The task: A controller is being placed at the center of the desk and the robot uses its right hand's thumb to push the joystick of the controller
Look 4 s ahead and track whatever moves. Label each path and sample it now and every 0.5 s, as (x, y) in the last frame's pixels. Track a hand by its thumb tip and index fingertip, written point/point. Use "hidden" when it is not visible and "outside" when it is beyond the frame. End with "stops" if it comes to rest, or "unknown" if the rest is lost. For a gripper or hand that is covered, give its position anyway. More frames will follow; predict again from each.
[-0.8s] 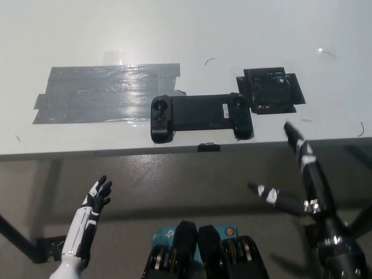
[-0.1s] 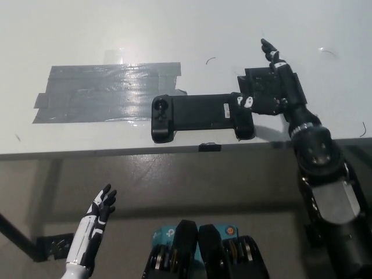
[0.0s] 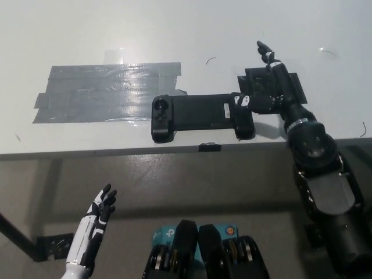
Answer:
left hand: (113, 208)/(109, 185) (114, 206)/(109, 183) (114, 205)/(109, 181) (113, 202)/(109, 180) (114, 201)/(109, 178) (113, 199)/(109, 176) (113, 198)/(109, 175) (113, 197)/(109, 174) (113, 195)/(108, 173)
right hand: (229, 97)/(259, 42) (232, 96)/(261, 56) (236, 95)/(265, 66) (245, 93)/(271, 65) (244, 69)/(292, 13) (256, 149)/(307, 78) (250, 189)/(291, 128) (244, 221)/(277, 167) (243, 219)/(274, 164)

